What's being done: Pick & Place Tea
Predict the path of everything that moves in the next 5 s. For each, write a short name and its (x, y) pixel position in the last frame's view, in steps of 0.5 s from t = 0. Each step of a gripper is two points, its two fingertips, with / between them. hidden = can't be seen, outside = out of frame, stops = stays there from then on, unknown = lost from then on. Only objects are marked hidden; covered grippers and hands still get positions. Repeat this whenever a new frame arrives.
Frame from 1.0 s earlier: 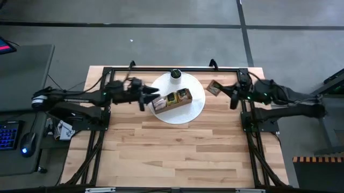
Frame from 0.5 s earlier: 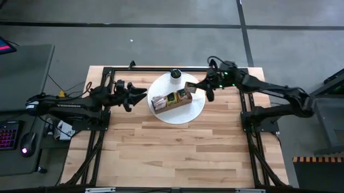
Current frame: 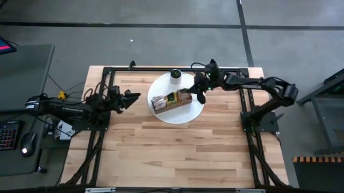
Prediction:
robot's left gripper: (141, 94)/(139, 97) (141, 96)/(138, 99) (141, 99)/(138, 101) (142, 99)/(139, 102) (143, 102)/(140, 105) (144, 103)/(142, 107) (143, 100)/(142, 105) (142, 98)/(141, 104) (136, 97)/(135, 102) (134, 96)/(134, 101) (133, 94)/(133, 99)
robot's right gripper: (186, 91)/(186, 91) (184, 90)/(184, 90) (186, 93)/(186, 93) (186, 95)/(186, 95) (187, 96)/(187, 93) (199, 87)/(200, 81) (222, 85)/(221, 79) (217, 92)/(216, 87) (223, 96)/(221, 90) (225, 94)/(225, 88) (224, 97)/(223, 91)

